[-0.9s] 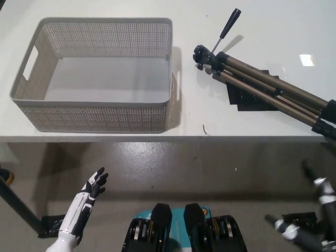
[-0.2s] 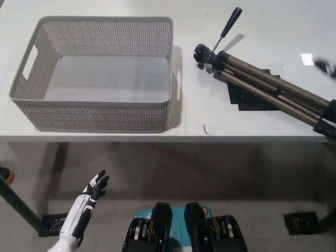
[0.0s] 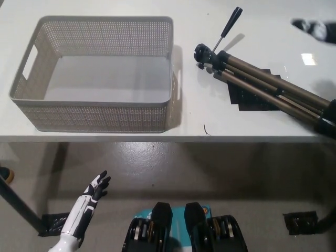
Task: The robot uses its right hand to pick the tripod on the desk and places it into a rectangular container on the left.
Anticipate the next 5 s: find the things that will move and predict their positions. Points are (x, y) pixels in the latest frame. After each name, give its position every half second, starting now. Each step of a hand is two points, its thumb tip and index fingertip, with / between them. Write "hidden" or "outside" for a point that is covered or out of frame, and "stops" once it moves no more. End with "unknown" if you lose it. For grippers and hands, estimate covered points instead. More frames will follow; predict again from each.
bronze and black folded tripod: (278, 91) (278, 91) (278, 91) (279, 93) (284, 85) (283, 48) (279, 16) hidden (116, 1) (110, 24) (148, 32)
left robot hand: (107, 193)/(106, 171) (105, 192)/(105, 171) (106, 193)/(107, 172) (106, 192)/(107, 171) (107, 188)/(109, 168) (108, 187)/(110, 167) (109, 189)/(112, 170) (114, 194)/(116, 176) (118, 198)/(121, 179) (120, 200)/(124, 181) (127, 196)/(132, 176)
right robot hand: (292, 22)/(335, 0) (255, 32)/(284, 0) (255, 103)/(260, 65) (257, 101)/(273, 71) (262, 96)/(273, 67) (261, 63)/(276, 34) (250, 18)/(268, 3) outside (87, 14)/(102, 0) (103, 42)/(102, 13) (139, 51)/(131, 18)

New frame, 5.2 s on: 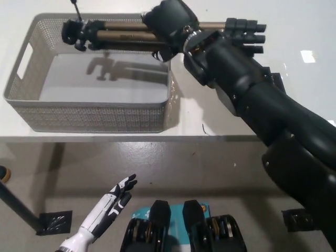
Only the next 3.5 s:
bronze and black folded tripod: (163, 36) (120, 62) (109, 70) (121, 60) stops
left robot hand: (130, 194)/(135, 175) (134, 198)/(140, 178) (137, 198)/(142, 177) (138, 199)/(143, 178) (139, 201)/(143, 180) (139, 202)/(142, 182) (133, 201)/(137, 183) (126, 198)/(129, 180)
right robot hand: (153, 55)/(143, 19) (115, 81)/(103, 51) (103, 89)/(70, 50) (102, 56)/(77, 15) (134, 58)/(126, 8) (184, 86)/(200, 20) (216, 183)/(233, 125) (240, 234)/(266, 188)

